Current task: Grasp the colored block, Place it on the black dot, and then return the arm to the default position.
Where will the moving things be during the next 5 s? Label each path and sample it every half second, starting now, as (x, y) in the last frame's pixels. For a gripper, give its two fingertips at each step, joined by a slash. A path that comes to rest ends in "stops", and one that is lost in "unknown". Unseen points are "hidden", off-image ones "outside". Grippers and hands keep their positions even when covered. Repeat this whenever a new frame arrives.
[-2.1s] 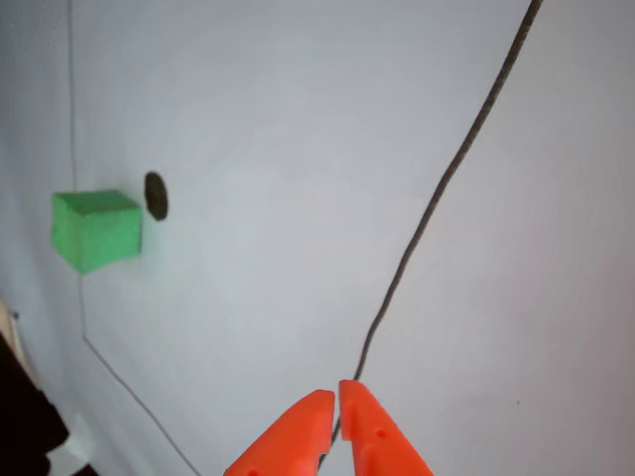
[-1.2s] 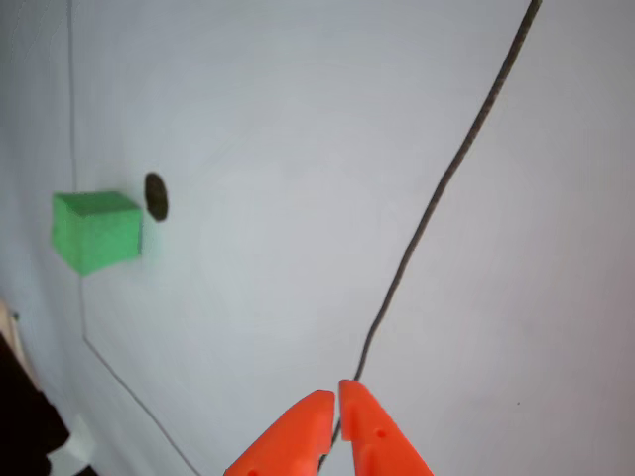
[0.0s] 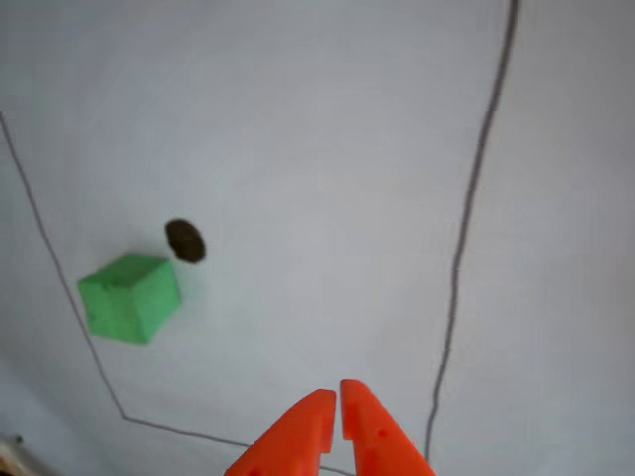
green block: (130, 298) (150, 319) (173, 336) (209, 343) (236, 355) (255, 345) (283, 318) (309, 315) (304, 335) (268, 354) (226, 372)
orange gripper: (328, 391)/(348, 381) (328, 391)/(348, 381) (328, 391)/(348, 381) (328, 391)/(348, 381) (328, 391)/(348, 381) (328, 391)/(348, 381) (328, 391)/(348, 381) (319, 388)/(347, 381) (193, 384)/(346, 382) (90, 401)/(346, 382) (0, 423)/(346, 382)

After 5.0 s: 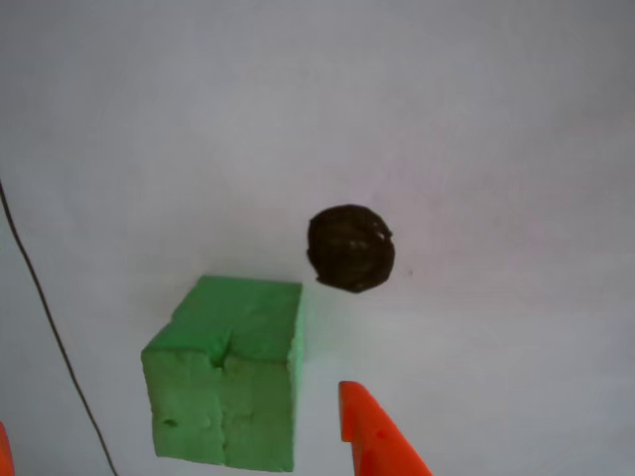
green block: (226, 372) (203, 407) (240, 412) (290, 408) stops
orange gripper: (0, 423)/(346, 382) (35, 412)/(347, 382) (157, 386)/(348, 382) (227, 381)/(351, 382) stops

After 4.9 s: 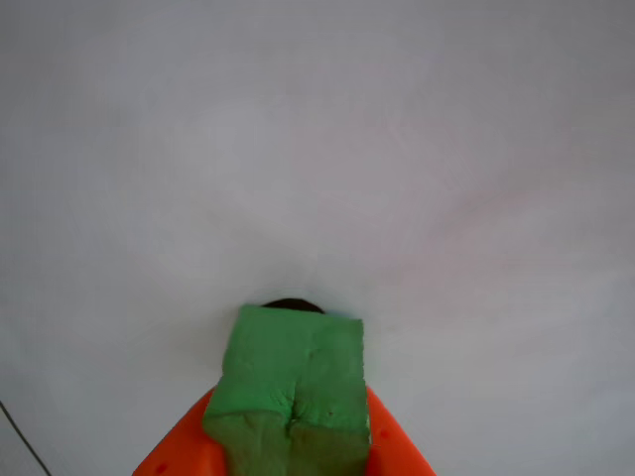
green block: (291, 408) (291, 408) (287, 407) (282, 407) (263, 417) (238, 421) (226, 355) (242, 255) (235, 231) (313, 219) (350, 268)
orange gripper: (228, 381)/(352, 382) (228, 381)/(352, 382) (222, 380)/(352, 381) (216, 380)/(352, 381) (125, 393)/(350, 381) (10, 426)/(347, 381) (0, 440)/(348, 381) (65, 427)/(349, 381) (326, 390)/(349, 381) stops

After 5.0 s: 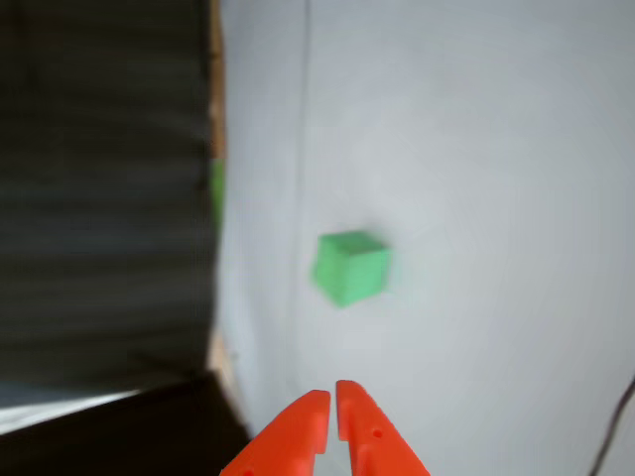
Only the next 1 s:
green block: (350, 268) (224, 225) (126, 186)

